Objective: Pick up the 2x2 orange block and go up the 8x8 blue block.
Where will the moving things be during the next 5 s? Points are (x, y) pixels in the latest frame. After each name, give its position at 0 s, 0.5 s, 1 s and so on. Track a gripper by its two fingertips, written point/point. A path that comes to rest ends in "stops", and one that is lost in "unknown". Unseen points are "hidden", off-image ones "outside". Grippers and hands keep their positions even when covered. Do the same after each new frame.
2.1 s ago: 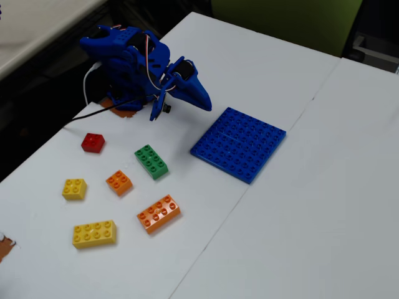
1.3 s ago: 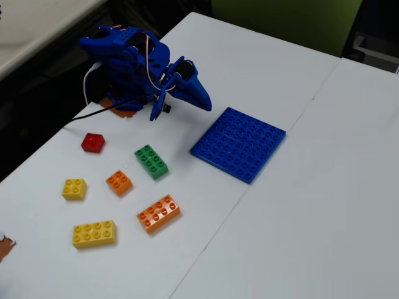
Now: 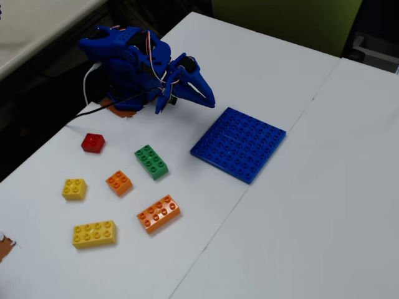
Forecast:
blue robot gripper: (213, 107)/(214, 105) (200, 97)/(203, 95) (180, 95)/(183, 92) (155, 120)/(162, 114) (131, 145)/(140, 137) (110, 168)/(124, 158) (108, 184)/(125, 171) (108, 186)/(127, 174) (110, 189)/(127, 177) stops

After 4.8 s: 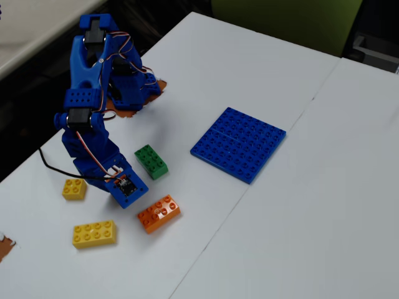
orange 2x2 block: (119, 183) (120, 182) (120, 157) (170, 131) (213, 112) (231, 111) (235, 114) (236, 115) stops
blue robot gripper: (111, 191)/(126, 178) (112, 190)/(127, 178) (112, 164)/(127, 152) (161, 139)/(176, 126) (205, 120)/(219, 106) (223, 120)/(237, 105) (227, 122)/(240, 107) (229, 123)/(242, 109) stops

